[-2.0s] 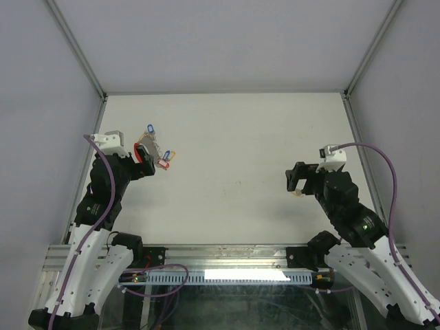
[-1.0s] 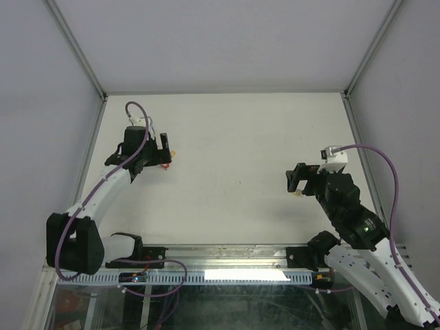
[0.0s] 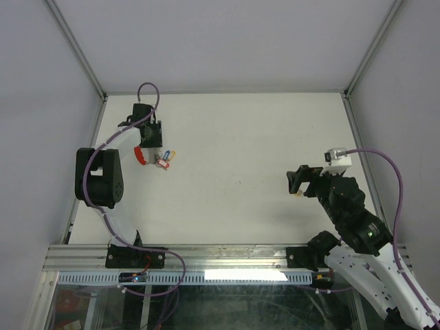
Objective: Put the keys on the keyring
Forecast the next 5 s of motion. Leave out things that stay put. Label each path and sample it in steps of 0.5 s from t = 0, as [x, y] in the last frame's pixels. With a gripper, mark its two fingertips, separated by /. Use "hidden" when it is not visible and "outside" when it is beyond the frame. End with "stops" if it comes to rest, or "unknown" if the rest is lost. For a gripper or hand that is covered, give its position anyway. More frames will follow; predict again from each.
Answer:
metal keyring holder with red handle and tagged keys: [151, 149] [151, 149] [151, 149] [153, 150] [165, 152] [202, 171] [233, 203] [238, 214] stops
robot's left gripper: [152, 147]/[161, 146] [152, 147]/[161, 147] [154, 148]/[159, 148] [157, 147]/[158, 147] [173, 148]/[174, 149] [209, 166]/[210, 166] [240, 201]/[240, 202] [242, 213]/[245, 222] [235, 207]/[244, 219] [227, 192]/[243, 205] [233, 184]/[249, 197]
robot's right gripper: [288, 172]/[314, 170] [288, 172]/[314, 171] [288, 172]/[314, 171] [288, 172]/[314, 171] [288, 172]/[314, 171] [294, 170]/[320, 170] [303, 167]/[330, 170] [303, 169]/[330, 171] [290, 167]/[317, 167] [268, 184]/[287, 184] [265, 200]/[276, 204]

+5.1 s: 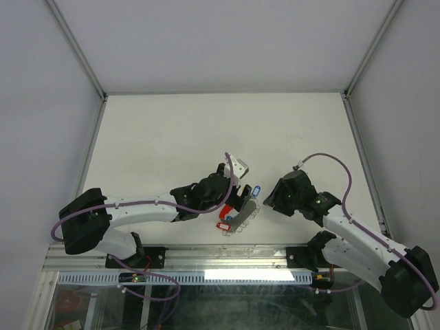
metal keyring holder with red handle and tagged keys: [239, 214] [239, 214] [239, 214] [239, 214] [239, 214] [239, 211] [241, 206] [244, 203] [258, 182] [257, 175] [260, 174]
robot's left gripper: [235, 182]/[251, 196] [234, 181]/[249, 196] [234, 182]/[249, 196] [233, 183]/[247, 197] [234, 183]/[247, 197] [234, 184]/[247, 198] [234, 184]/[247, 198] [232, 175]/[248, 190] [225, 163]/[243, 180] [224, 157]/[242, 174] [237, 151]/[252, 168]
robot's right gripper: [265, 202]/[273, 207] [261, 204]/[266, 209] [259, 204]/[262, 208] [257, 204]/[260, 207] [258, 204]/[259, 206] [256, 202]/[257, 204] [261, 204]/[261, 204] [264, 189]/[264, 189] [261, 169]/[261, 169] [263, 157]/[263, 157] [272, 160]/[272, 160]

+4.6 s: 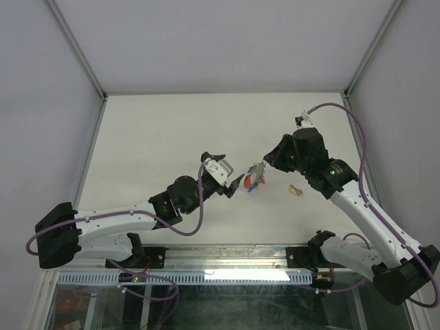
metal keyring holder with red handle and tagged keys: [256, 175] [262, 174] [260, 175] [253, 178] [254, 180] [250, 175] [248, 175] [248, 179] [252, 186] [254, 192] [255, 190]
robot's left gripper: [226, 156]/[244, 174] [240, 150]/[255, 168] [249, 154]/[260, 176] [247, 157]/[258, 178] [249, 165]/[253, 174] [250, 167]/[250, 169] [248, 168]/[249, 169] [247, 170]/[248, 171] [245, 169]/[248, 174] [245, 166]/[248, 172] [238, 162]/[247, 176]
robot's right gripper: [266, 157]/[266, 157] [273, 160]/[273, 160] [266, 158]/[266, 158] [258, 161]/[258, 161] [257, 161]/[257, 161] [257, 163]/[257, 163] [256, 164]/[256, 164] [257, 168]/[257, 168] [255, 170]/[255, 170] [255, 172]/[255, 172] [258, 174]/[258, 174]

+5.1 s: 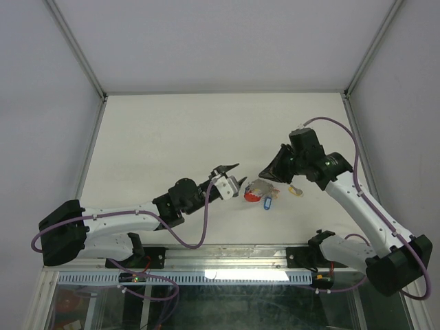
robot's left gripper: [240, 165]/[246, 176] [247, 174]/[252, 185] [255, 184]/[257, 189] [255, 182]/[258, 189] [254, 177]/[259, 186] [257, 182]/[261, 188] [252, 177]/[258, 187] [258, 192]/[261, 197] [255, 187]/[259, 193] stops
robot's right gripper: [261, 175]/[261, 175] [263, 177]/[263, 177] [267, 175]/[267, 175] [267, 175]/[267, 175] [265, 180]/[265, 180] [265, 181]/[265, 181] [266, 181]/[266, 181] [265, 177]/[265, 177] [266, 178]/[266, 178] [265, 180]/[265, 180] [265, 183]/[265, 183]

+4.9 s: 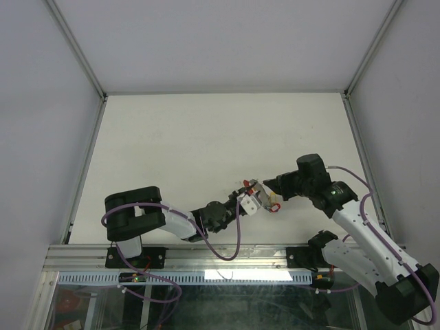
metal keyring holder with red handle and tagged keys: [261, 195] [261, 195] [261, 195] [261, 195] [262, 196] [262, 197] [262, 198] [262, 198] [256, 201] [248, 205] [246, 206]
robot's left gripper: [256, 185]/[260, 191] [256, 184]/[260, 190] [257, 185]/[260, 191] [259, 185]/[262, 190] [260, 186]/[261, 188] [261, 187]/[261, 188] [261, 189]/[261, 190] [259, 188]/[259, 189] [253, 191]/[253, 192] [245, 185]/[245, 186] [244, 190]/[245, 191]
robot's right gripper: [265, 182]/[265, 182] [264, 185]/[264, 185] [263, 186]/[263, 186] [263, 186]/[263, 186] [263, 186]/[263, 186] [264, 182]/[265, 189] [276, 175]/[279, 180] [279, 160]/[288, 156] [266, 190]/[268, 180] [256, 194]/[256, 185] [249, 193]/[249, 185]

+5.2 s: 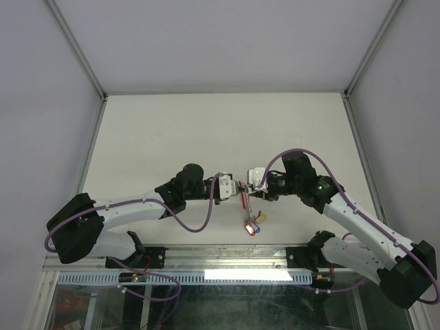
robot's right gripper: [248, 194]/[248, 188] [246, 193]/[246, 191] [246, 192]/[246, 192] [247, 192]/[247, 192] [246, 192]/[246, 192] [246, 193]/[246, 193] [246, 193]/[246, 193] [245, 193]/[245, 193] [245, 194]/[245, 193] [249, 185]/[254, 174] [264, 167]/[277, 168]

